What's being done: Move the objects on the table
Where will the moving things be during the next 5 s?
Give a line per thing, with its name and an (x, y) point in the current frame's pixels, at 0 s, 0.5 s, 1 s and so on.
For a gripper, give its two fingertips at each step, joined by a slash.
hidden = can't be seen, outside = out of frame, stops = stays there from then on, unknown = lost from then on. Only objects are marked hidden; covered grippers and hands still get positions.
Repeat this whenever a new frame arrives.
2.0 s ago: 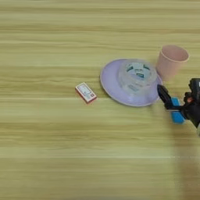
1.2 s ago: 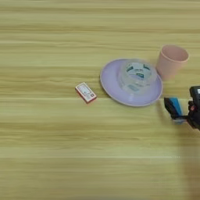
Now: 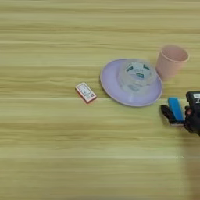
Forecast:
blue rectangular block: (176, 110) (176, 110) (176, 110) (186, 104) (196, 97) (194, 90) (194, 87) (193, 87) (193, 87) hidden hidden
black robot gripper: (162, 106)/(190, 102) (162, 105)/(183, 103) (164, 104)/(179, 103) (176, 97)/(190, 96) (188, 91)/(198, 89) (186, 84)/(198, 82) (184, 82)/(198, 80) (181, 75)/(198, 73) (178, 67)/(198, 64) (162, 67)/(187, 58) (143, 69)/(171, 52)

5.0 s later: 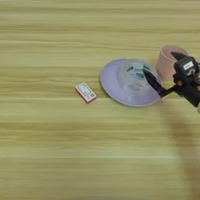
clear tape roll: (137, 77) (137, 77) (137, 77) (138, 77) (139, 78) (143, 75) (149, 69) (170, 81) (185, 99) (189, 107) (185, 111)
black robot gripper: (143, 69)/(171, 52) (134, 77)/(158, 59) (126, 85)/(146, 65) (119, 91)/(135, 70) (121, 85)/(132, 72) (125, 80)/(134, 70) (129, 76)/(139, 66) (150, 86)/(162, 78) (165, 102)/(177, 95) (168, 111)/(180, 103) (164, 116)/(176, 108)

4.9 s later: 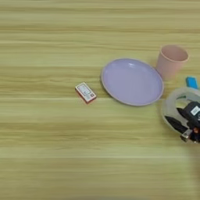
black robot gripper: (165, 116)/(177, 108) (161, 115)/(173, 106) (157, 120)/(173, 105) (160, 97)/(185, 83) (163, 83)/(191, 73) (164, 76)/(191, 71) (160, 72)/(188, 66) (157, 68)/(184, 63) (156, 66)/(183, 61) (156, 64)/(183, 60) (157, 62)/(183, 59)

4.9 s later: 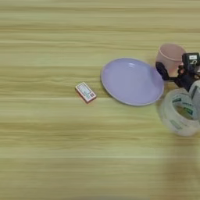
pink cup: (170, 60) (169, 60) (169, 60) (168, 57) (166, 50) (153, 53) (140, 64) (137, 70) (137, 70) (139, 71) (142, 72)
black robot gripper: (157, 62)/(183, 59) (156, 61)/(182, 58) (156, 60)/(181, 57) (155, 56)/(180, 54) (153, 49)/(179, 47) (139, 54)/(166, 50) (127, 65)/(153, 60) (124, 71)/(150, 65) (122, 73)/(150, 66) (135, 78)/(162, 70) (148, 83)/(175, 74)

